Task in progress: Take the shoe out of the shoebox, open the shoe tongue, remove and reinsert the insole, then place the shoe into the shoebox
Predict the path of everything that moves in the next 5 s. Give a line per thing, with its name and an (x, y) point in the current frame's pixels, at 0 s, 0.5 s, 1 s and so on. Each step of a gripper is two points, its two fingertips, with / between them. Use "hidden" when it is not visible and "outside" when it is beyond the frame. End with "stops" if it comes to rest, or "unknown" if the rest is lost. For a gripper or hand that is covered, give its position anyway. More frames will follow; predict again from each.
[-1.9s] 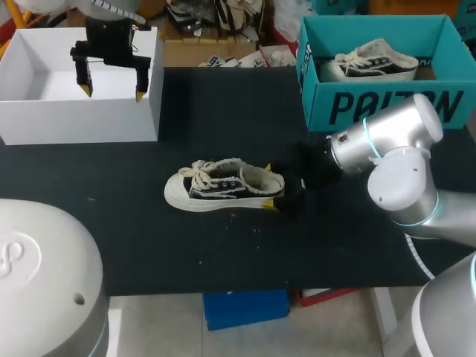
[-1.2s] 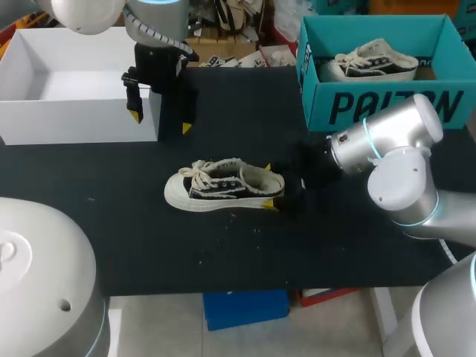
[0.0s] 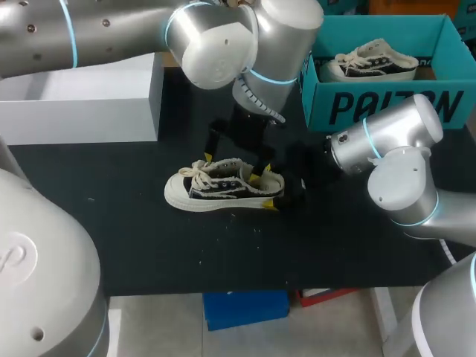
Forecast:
robot's left gripper: (212, 162)/(246, 178) (211, 166)/(245, 181) (216, 172)/(235, 180) (230, 177)/(231, 178) (229, 166)/(230, 166) (214, 158)/(215, 158) (195, 156)/(195, 156) (187, 165)/(188, 165) (185, 167)/(186, 167) (176, 148)/(200, 155) (193, 153)/(202, 162)

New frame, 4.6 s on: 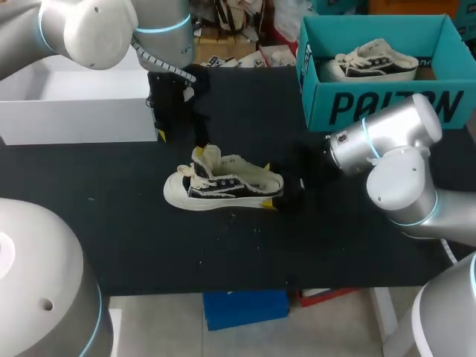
robot's left gripper: (174, 142)/(202, 153) (199, 157)/(204, 163) (215, 161)/(215, 161) (215, 158)/(215, 158) (225, 164)/(225, 164) (226, 164)/(226, 164) (230, 170)/(230, 170) (234, 182)/(234, 182) (237, 193)/(237, 193) (237, 200)/(237, 200) (238, 197)/(236, 204)

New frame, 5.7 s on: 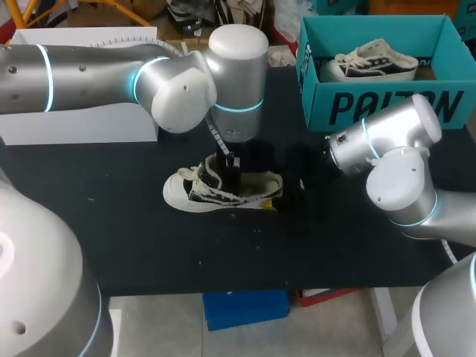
robot's left gripper: (232, 195)/(232, 205) (231, 191)/(231, 204) (230, 186)/(230, 199) (230, 184)/(231, 197) (230, 192)/(230, 194) (231, 195)/(231, 196) (232, 196)/(232, 196) (233, 191)/(233, 191) (235, 187)/(235, 187) (234, 185)/(234, 185) (235, 179)/(235, 179)

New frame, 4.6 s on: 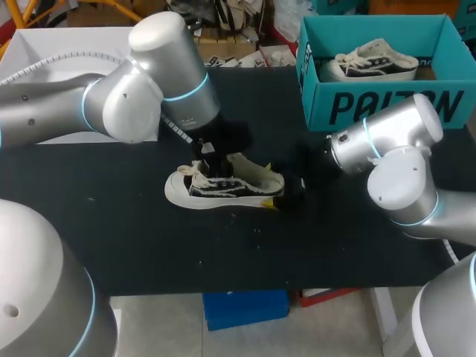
blue insole: hidden hidden (237, 181) (239, 183) (239, 183) (239, 183) (239, 183) (239, 182) (241, 178) (249, 163) (242, 143)
robot's left gripper: (234, 184)/(234, 184) (235, 177)/(235, 177) (235, 177)/(235, 177) (246, 180)/(245, 186) (253, 172)/(249, 202) (262, 171)/(257, 201) (270, 174)/(267, 193) (269, 179)/(269, 182) (267, 176)/(267, 179) (269, 154)/(268, 156) (257, 119)/(256, 121)

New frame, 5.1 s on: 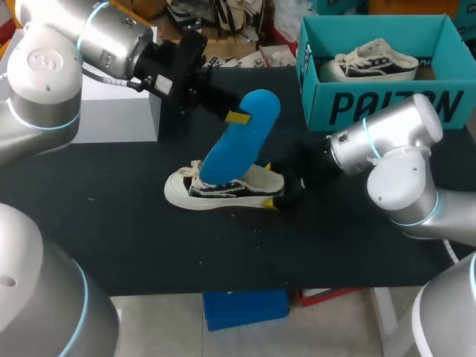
blue insole: (240, 139) (241, 129) (241, 119) (242, 114) stops
robot's left gripper: (251, 118)/(250, 119) (247, 115)/(246, 117) (240, 83)/(239, 84) (236, 69)/(235, 70) stops
robot's right gripper: (261, 205)/(260, 180) (261, 205)/(260, 180) (261, 205)/(260, 180) (261, 205)/(260, 180) (261, 205)/(260, 180) (265, 200)/(265, 172) (263, 190)/(261, 164) (260, 194)/(258, 166) (258, 194)/(255, 165) (254, 194)/(251, 166) (255, 196)/(247, 167)

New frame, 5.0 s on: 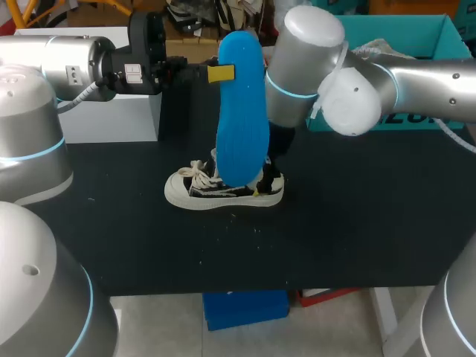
robot's right gripper: (255, 196)/(247, 167) (256, 199)/(251, 170) (260, 203)/(257, 173) (262, 204)/(260, 174) (262, 206)/(261, 176) (263, 205)/(263, 177) (270, 185)/(271, 157) (253, 179)/(254, 152) (246, 179)/(248, 151) (239, 177)/(240, 150) (233, 178)/(233, 153)

